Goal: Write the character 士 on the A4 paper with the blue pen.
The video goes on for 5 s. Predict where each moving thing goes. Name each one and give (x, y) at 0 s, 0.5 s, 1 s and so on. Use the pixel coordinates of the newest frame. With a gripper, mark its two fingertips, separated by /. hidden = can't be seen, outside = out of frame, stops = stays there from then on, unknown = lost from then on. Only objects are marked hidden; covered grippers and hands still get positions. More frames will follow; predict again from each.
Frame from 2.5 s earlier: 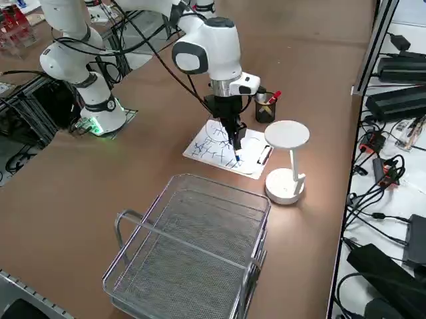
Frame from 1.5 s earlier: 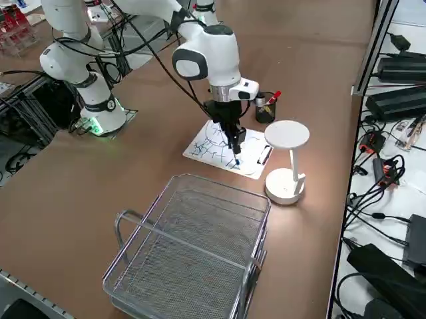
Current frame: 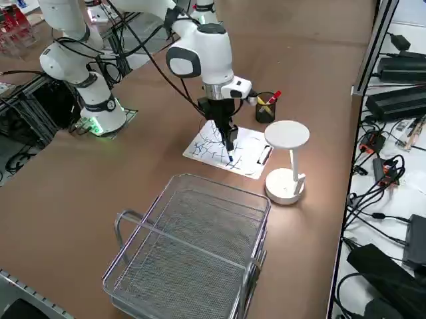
blue and white pen: (228, 152) (227, 150) (227, 149) (226, 148) (226, 148) (231, 144) (243, 131) (257, 114) (266, 99) (275, 85) (275, 81)
gripper: (229, 149)/(227, 146) (229, 146)/(226, 143) (228, 146)/(225, 143) (227, 145)/(225, 142) (226, 145)/(224, 142) (230, 143)/(228, 140) (240, 131)/(238, 128) (254, 109)/(253, 106) (270, 87)/(270, 83) (275, 78)/(277, 75) (274, 74)/(276, 71)

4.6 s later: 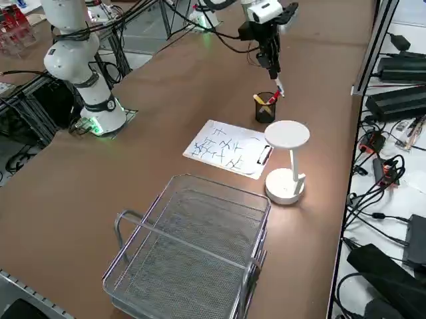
blue and white pen: (277, 81) (274, 82) (270, 85) (265, 91) (263, 96) (262, 102) (261, 105) stops
gripper: (275, 77)/(277, 74) (273, 75)/(276, 71) (265, 84)/(268, 81) (263, 83)/(265, 80) (258, 89)/(261, 87) (257, 96)/(259, 93) (260, 97)/(262, 94) (260, 100)/(264, 92) (265, 90)/(273, 76) (254, 81)/(265, 66) (236, 75)/(252, 59)

